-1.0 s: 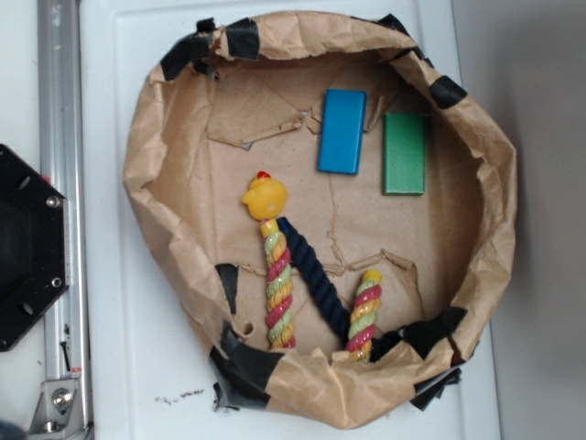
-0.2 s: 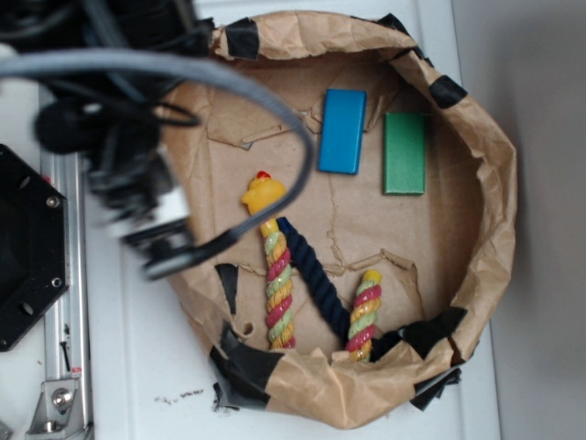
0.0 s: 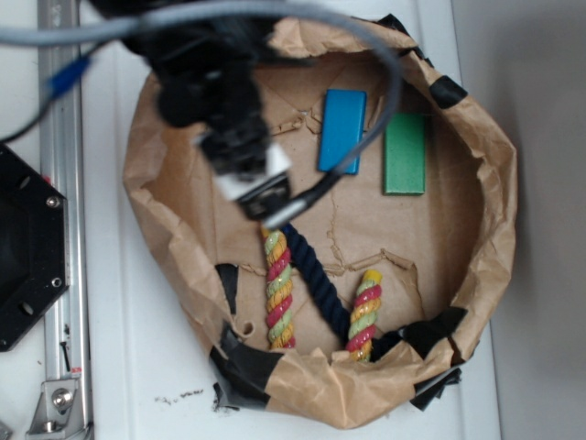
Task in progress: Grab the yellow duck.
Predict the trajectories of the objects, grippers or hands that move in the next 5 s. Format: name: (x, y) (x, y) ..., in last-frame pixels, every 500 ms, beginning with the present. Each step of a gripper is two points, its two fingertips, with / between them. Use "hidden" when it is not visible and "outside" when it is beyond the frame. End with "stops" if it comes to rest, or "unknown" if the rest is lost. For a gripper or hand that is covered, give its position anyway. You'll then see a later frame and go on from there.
yellow rubber duck: hidden (266, 196) (266, 196) (266, 196) (266, 196) (266, 196) (266, 196) hidden hidden hidden (256, 186)
robot's right gripper: (191, 68)/(251, 156) (254, 93)/(326, 161) (254, 99)/(327, 158) (233, 129)/(300, 172) (264, 132)/(314, 173) (316, 142)/(336, 161) (359, 129)/(378, 147) (307, 139)/(334, 167) (258, 148)/(311, 205) (238, 155)/(294, 215) (220, 137)/(289, 172)

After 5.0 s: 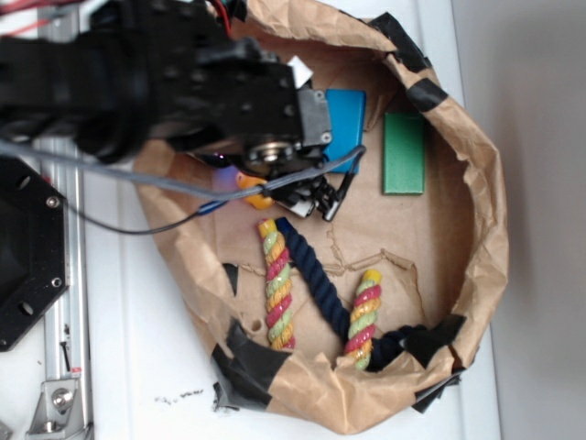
yellow rubber duck: (256, 186) (245, 186) (244, 192) (244, 192) (244, 192) (244, 192) hidden hidden (221, 167) (228, 169) (243, 171)
robot's right gripper: (220, 137)/(289, 172) (235, 134)/(285, 159) (315, 131)/(335, 150) (351, 127)/(371, 150) (266, 130)/(313, 178) (237, 132)/(282, 202) (236, 131)/(271, 206) (228, 126)/(237, 201) (234, 126)/(243, 179) (232, 129)/(242, 170) (261, 130)/(275, 172)

